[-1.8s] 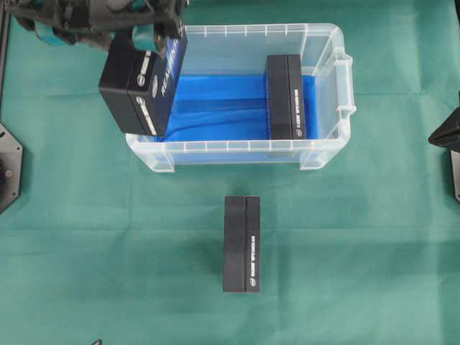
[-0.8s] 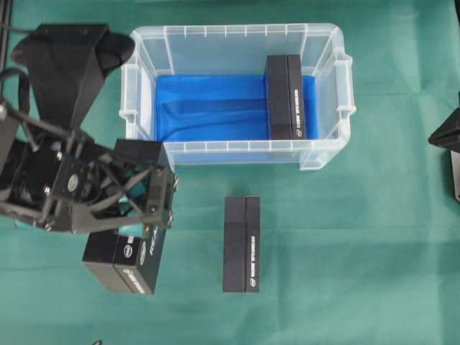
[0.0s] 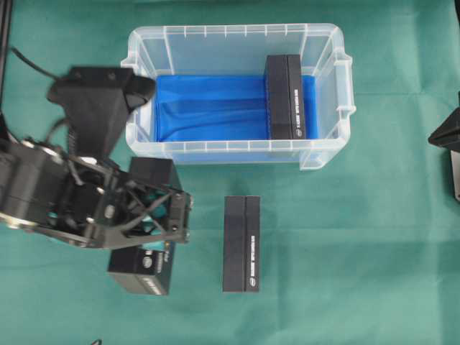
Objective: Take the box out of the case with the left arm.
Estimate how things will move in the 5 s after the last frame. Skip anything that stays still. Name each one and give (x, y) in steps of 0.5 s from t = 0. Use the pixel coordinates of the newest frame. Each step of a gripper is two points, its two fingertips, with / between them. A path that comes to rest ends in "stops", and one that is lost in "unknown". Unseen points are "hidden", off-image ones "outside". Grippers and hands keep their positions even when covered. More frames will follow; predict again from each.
black RealSense box: (145, 226) (170, 252) stops
left gripper: (115, 223)/(163, 229) (146, 249)/(184, 254) (146, 253)/(186, 257) (143, 254)/(191, 257) (138, 254)/(193, 258) (120, 246)/(182, 250) (100, 236)/(167, 238) (79, 226)/(152, 227) (68, 221)/(144, 226) (2, 228)/(68, 236) (1, 177)/(58, 183)

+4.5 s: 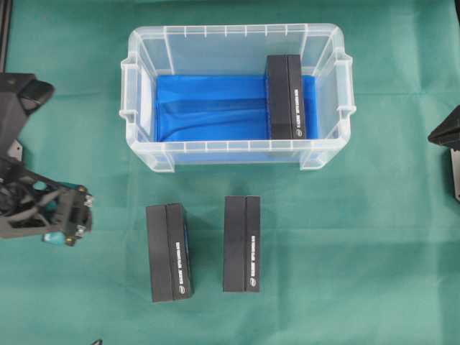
left gripper: (2, 229)/(68, 236) (1, 178)/(58, 183) (1, 127)/(49, 130) (1, 85)/(45, 86) (9, 85)/(66, 88) (55, 84)/(121, 87) (131, 80)/(204, 84) (207, 77)/(287, 81) (239, 75)/(323, 80) stops

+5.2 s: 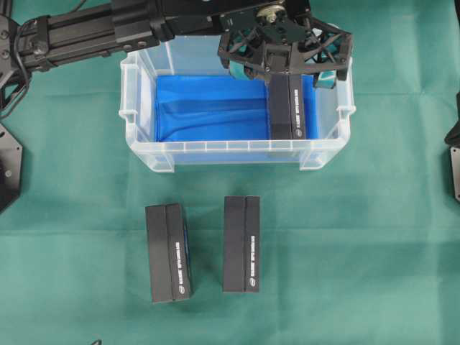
left gripper: (241, 74)/(324, 82) (242, 75)/(326, 81) (249, 82)/(331, 88) (246, 90)/(326, 94) (243, 98)/(321, 100) (241, 96)/(318, 96) (238, 98)/(314, 98) (241, 102)/(314, 102) (243, 106)/(314, 106) (243, 108)/(313, 107) (244, 110)/(312, 109)

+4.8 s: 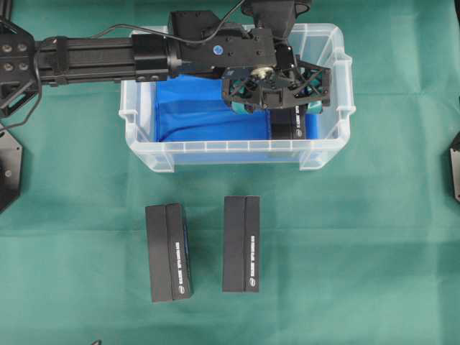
black RealSense box: (287, 102) (285, 102) (286, 99) (290, 92) (293, 84) (295, 81) (294, 81) (294, 81) (296, 101) (298, 167) (295, 227)
left gripper: (242, 109)/(313, 109) (247, 111)/(310, 109) (251, 108)/(310, 104) (256, 96)/(314, 92) (261, 84)/(317, 80) (263, 79)/(319, 74) (263, 79)/(319, 74) (263, 79)/(319, 74) (264, 99)/(321, 95) (266, 171)/(323, 168) (265, 235)/(321, 234)

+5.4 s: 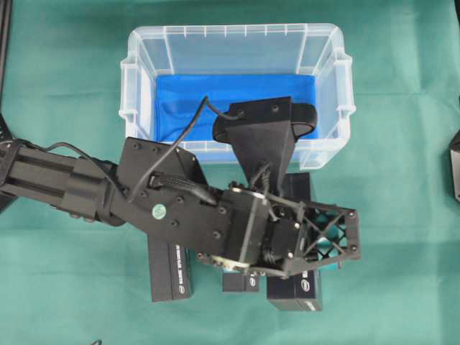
black RealSense box: (293, 241) (287, 244) (283, 239) (281, 236) (287, 238) (291, 241) stops
left gripper: (265, 249)/(319, 247) (264, 252)/(311, 249) (261, 247)/(304, 244) (260, 242)/(302, 239) (263, 243)/(308, 241) (253, 246)/(315, 246) (249, 245)/(326, 246) (253, 239)/(336, 241) (243, 230)/(328, 237) (173, 214)/(258, 228) (61, 193)/(144, 206)

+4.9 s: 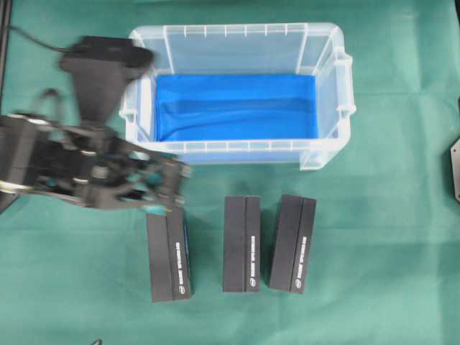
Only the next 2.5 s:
left gripper: (75, 194)/(162, 208) (6, 191)/(75, 198) (0, 198)/(60, 206) (0, 196)/(58, 203) (0, 144)/(42, 146) (0, 96)/(39, 98)

